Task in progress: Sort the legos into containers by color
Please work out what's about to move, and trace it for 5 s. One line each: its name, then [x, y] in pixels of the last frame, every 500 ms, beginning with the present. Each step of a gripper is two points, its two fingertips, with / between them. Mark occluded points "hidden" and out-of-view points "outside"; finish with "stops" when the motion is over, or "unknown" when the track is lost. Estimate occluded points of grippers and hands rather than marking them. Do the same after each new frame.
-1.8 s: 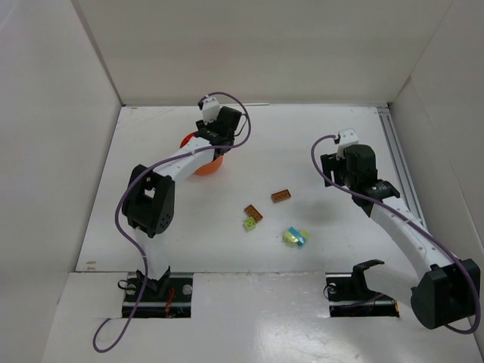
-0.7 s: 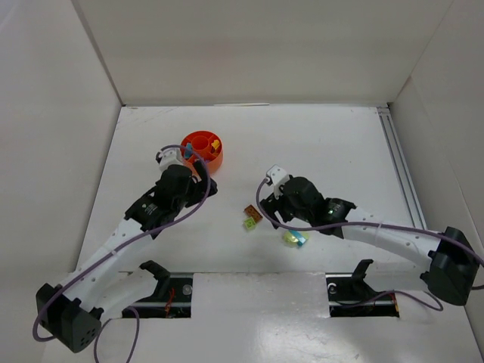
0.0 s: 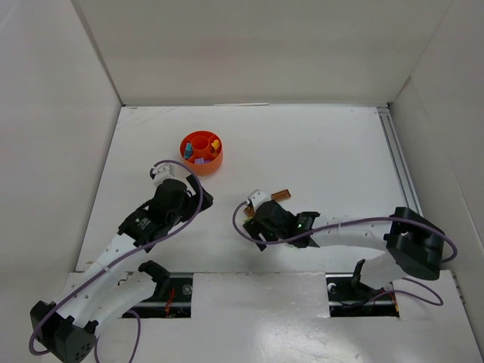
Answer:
brown flat lego brick: [253, 213] hidden hidden [253, 213] hidden hidden [194, 133] hidden hidden hidden hidden
robot's left gripper: [188, 209]/[211, 197] [188, 209]/[211, 197] [188, 209]/[211, 196] [187, 208]/[210, 195] [186, 207]/[209, 195] [181, 199]/[204, 184] [169, 190]/[190, 172] stops
robot's right gripper: [255, 238]/[271, 224] [245, 228]/[262, 215] [240, 210]/[258, 199] [242, 213]/[257, 202] [245, 211]/[252, 206] [231, 177]/[237, 171] [194, 135]/[199, 128] [186, 138]/[191, 132] [189, 139]/[194, 133] [192, 149]/[205, 134] [193, 143]/[210, 124]

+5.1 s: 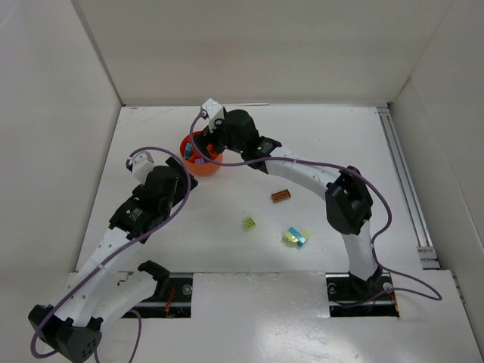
brown flat lego brick: [281, 196] [281, 196] [281, 196] [281, 196] [281, 196] [281, 196] [281, 196] [282, 197] [281, 195] [274, 188] [268, 181]
robot's left gripper: [169, 194]/[191, 176] [169, 190]/[192, 172] [173, 187]/[196, 168] [176, 168]/[197, 150] [175, 163]/[197, 145] [175, 163]/[198, 147] [182, 167]/[205, 152] [191, 171]/[214, 158] stops
robot's right gripper: [194, 148]/[211, 129] [206, 160]/[222, 142] [210, 161]/[226, 143] [220, 159]/[236, 142] [225, 160]/[242, 143] [265, 162]/[285, 150] [275, 181]/[298, 180] [269, 188]/[290, 194] [268, 191]/[290, 197] [252, 179]/[272, 173] [262, 171]/[285, 170]

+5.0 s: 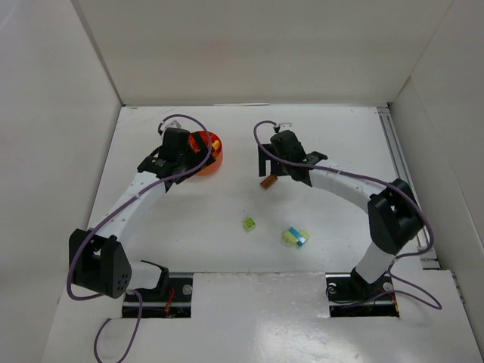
brown flat lego brick: [268, 181] [268, 181] [268, 181] [268, 181] hidden [199, 116] [194, 125] [193, 132] [194, 137] [196, 143] [199, 144]
robot's left gripper: [191, 172]/[213, 159] [188, 168]/[210, 153] [186, 177]/[209, 163] [185, 177]/[208, 163] [179, 178]/[202, 163] [162, 189]/[181, 170] [161, 189]/[180, 170] [161, 189]/[180, 170] [161, 189]/[180, 170] [162, 188]/[180, 169] [213, 193]/[238, 186]
robot's right gripper: [261, 169]/[285, 167] [259, 174]/[280, 178] [261, 175]/[279, 181] [268, 174]/[275, 177] [243, 144]/[251, 142] [194, 119]/[199, 113] [186, 132]/[191, 125] [187, 134]/[191, 127] [188, 136]/[192, 129] [187, 142]/[197, 129] [257, 131]/[280, 120]

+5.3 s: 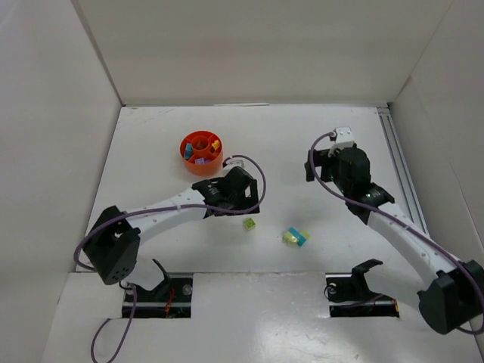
small lime green square lego: [249, 223] [249, 223] [249, 223] hidden [207, 129] hidden hidden hidden hidden hidden hidden
robot's left gripper: [231, 210]/[256, 208] [240, 223]/[259, 224] [244, 223]/[254, 223] [231, 146]/[241, 144] [205, 125]/[215, 123] [197, 128]/[207, 127] [198, 132]/[209, 132] [195, 133]/[212, 132] [215, 126]/[243, 129] [261, 226]/[285, 241] [277, 237]/[299, 249]
robot's right gripper: [304, 163]/[330, 158] [325, 180]/[353, 178] [327, 183]/[355, 181] [331, 185]/[359, 182] [337, 184]/[365, 182] [338, 181]/[366, 179] [338, 180]/[365, 177] [336, 179]/[363, 175] [329, 190]/[355, 184] [335, 202]/[362, 201] [339, 200]/[366, 201]

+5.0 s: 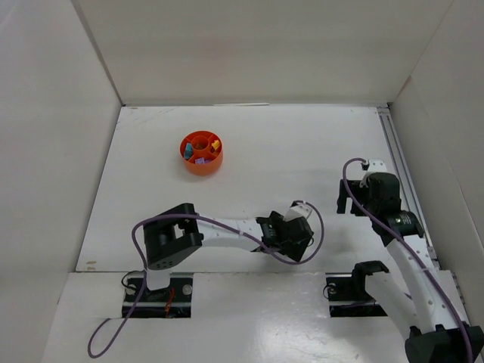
long teal lego brick: hidden hidden hidden [287, 215] [287, 212] [287, 209] [288, 205] [288, 202] [288, 200] [292, 191] [302, 179]
pale green lego brick: hidden hidden hidden hidden [283, 216] [282, 213] [282, 209] [282, 208] hidden [271, 209] [247, 173]
pale green lego brick: hidden hidden hidden [292, 209] [293, 208] [293, 204] [292, 200] [292, 197] [291, 194] hidden hidden
robot's left gripper: [276, 238]/[298, 251] [287, 237]/[298, 243] [281, 229]/[287, 233] [274, 216]/[279, 220] [273, 212]/[278, 217] [272, 208]/[277, 213] [272, 206]/[278, 211] [273, 202]/[278, 207] [274, 199]/[280, 205] [267, 203]/[273, 208] [250, 194]/[256, 197]
robot's right gripper: [339, 201]/[366, 201] [339, 200]/[366, 201] [328, 204]/[352, 197] [318, 205]/[340, 195] [297, 206]/[304, 201] [297, 200]/[302, 196] [289, 200]/[294, 197] [287, 198]/[290, 196] [284, 197]/[286, 196] [291, 190]/[292, 189] [299, 178]/[302, 177]

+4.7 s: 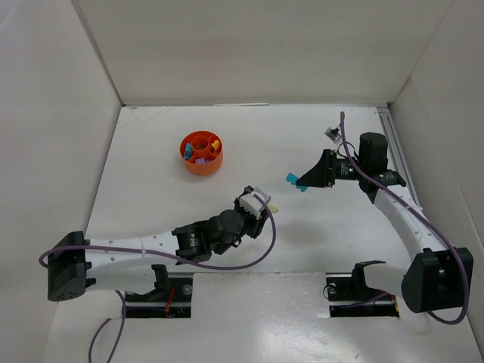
long teal lego brick: [296, 182] [305, 177] [310, 177] [312, 179] [313, 179] [313, 179] [312, 178] [299, 177] [281, 184] [277, 185] [276, 182]
pale green lego brick: [271, 209] [232, 152] [212, 119] [211, 121] hidden hidden hidden [204, 136] hidden hidden hidden
robot's left gripper: [262, 207]/[268, 211] [238, 166]/[244, 167] [206, 122]/[213, 122] [203, 121]/[209, 123] [201, 130]/[206, 133] [197, 130]/[205, 133] [193, 128]/[207, 134] [213, 104]/[235, 119] [266, 156]/[276, 176] [270, 165]/[276, 187] [274, 174]/[277, 195]
robot's right gripper: [296, 182]/[297, 181] [304, 175]/[308, 173] [308, 176]/[312, 174] [309, 180]/[313, 179] [312, 179]/[316, 177] [312, 179]/[316, 177] [312, 179]/[316, 177] [300, 177]/[302, 172] [277, 187]/[277, 180] [276, 188]/[277, 180] [277, 184]/[277, 175]

